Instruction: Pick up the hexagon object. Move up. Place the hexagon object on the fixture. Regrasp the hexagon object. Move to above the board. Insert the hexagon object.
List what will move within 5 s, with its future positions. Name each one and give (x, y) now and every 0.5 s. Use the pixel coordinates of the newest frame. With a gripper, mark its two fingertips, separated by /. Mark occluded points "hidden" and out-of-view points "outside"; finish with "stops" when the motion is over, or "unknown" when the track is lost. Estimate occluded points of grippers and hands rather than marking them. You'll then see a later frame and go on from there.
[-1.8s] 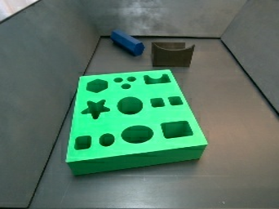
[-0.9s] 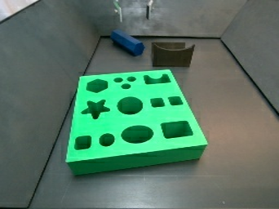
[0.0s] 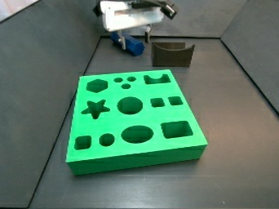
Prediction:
blue hexagonal peg: (127, 42) (127, 42) (127, 41) (126, 37) (126, 33) (127, 21) (128, 6) (133, 0) (143, 0) (155, 0) (164, 1)
gripper: (146, 44)/(126, 49) (145, 49)/(125, 54) (138, 48)/(129, 50) (137, 47)/(128, 50) (137, 41)/(128, 43) (138, 28)/(128, 31) (138, 13)/(128, 15) outside (152, 1)/(139, 3) (164, 4)/(150, 5) (172, 5)/(158, 6)

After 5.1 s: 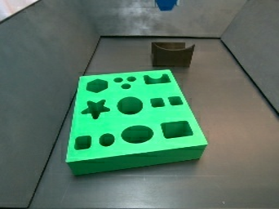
blue hexagonal peg: (166, 1) (173, 3) (176, 5) (175, 9) (174, 16) (173, 34) (173, 42) stops
gripper: (174, 6)/(159, 7) (188, 10)/(173, 11) (188, 9)/(173, 10) (188, 9)/(173, 9) (185, 18)/(171, 18) (182, 42)/(169, 41) (191, 46)/(162, 45) (196, 24)/(165, 23) (206, 4)/(171, 2) outside outside

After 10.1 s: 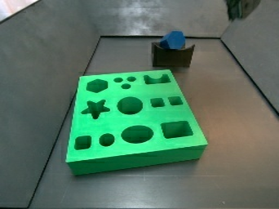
blue hexagonal peg: (173, 42) (173, 42) (173, 42) (174, 38) (178, 24) (181, 12) hidden hidden (143, 0) (140, 0) (137, 0)
gripper: outside (190, 20)/(161, 18) (188, 38)/(161, 37) (182, 45)/(169, 45) (186, 27)/(173, 27) (190, 6)/(175, 6) outside outside outside outside outside

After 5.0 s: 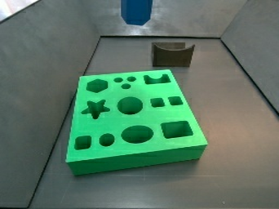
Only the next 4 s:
blue hexagonal peg: (137, 0) (133, 0) (132, 0) (123, 9) (112, 21) (99, 36) (93, 47) (87, 58) (85, 66)
gripper: outside outside outside outside (122, 3)/outside (109, 28)/(88, 25) (103, 40)/(84, 37) (93, 52)/(74, 49) (93, 61)/(76, 58)

